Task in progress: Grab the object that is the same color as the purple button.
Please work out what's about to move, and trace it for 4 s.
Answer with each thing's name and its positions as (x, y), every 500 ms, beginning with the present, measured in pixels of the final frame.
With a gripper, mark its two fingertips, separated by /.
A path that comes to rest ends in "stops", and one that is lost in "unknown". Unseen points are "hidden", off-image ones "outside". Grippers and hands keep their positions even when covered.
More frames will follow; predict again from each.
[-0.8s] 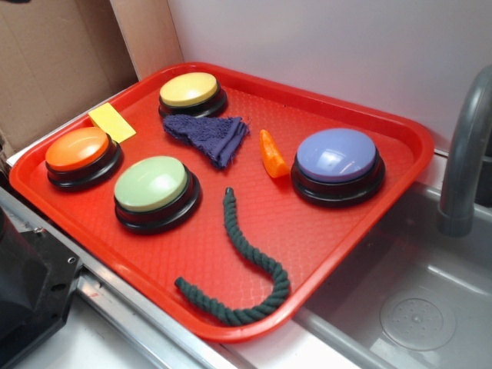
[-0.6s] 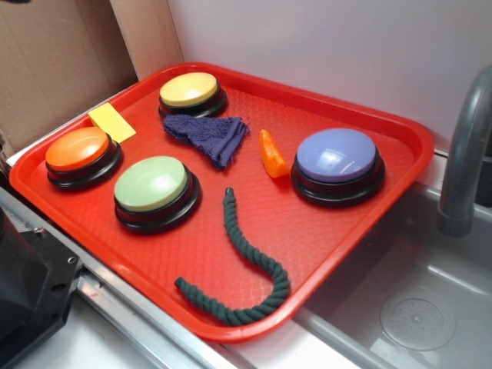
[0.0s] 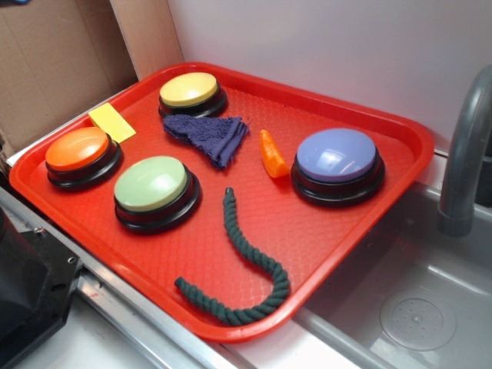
purple cloth: (209, 137) (209, 137) (209, 137) (209, 137) (211, 137) (211, 138) (211, 140) (202, 118) (168, 57)
robot's right gripper: (34, 8)/outside (130, 44)/(193, 15) (178, 98)/(226, 67) (179, 127)/(223, 99) (183, 145)/(225, 118) (185, 148)/(223, 119) (191, 143)/(217, 124) (193, 123)/(217, 111) (183, 51)/(209, 47)

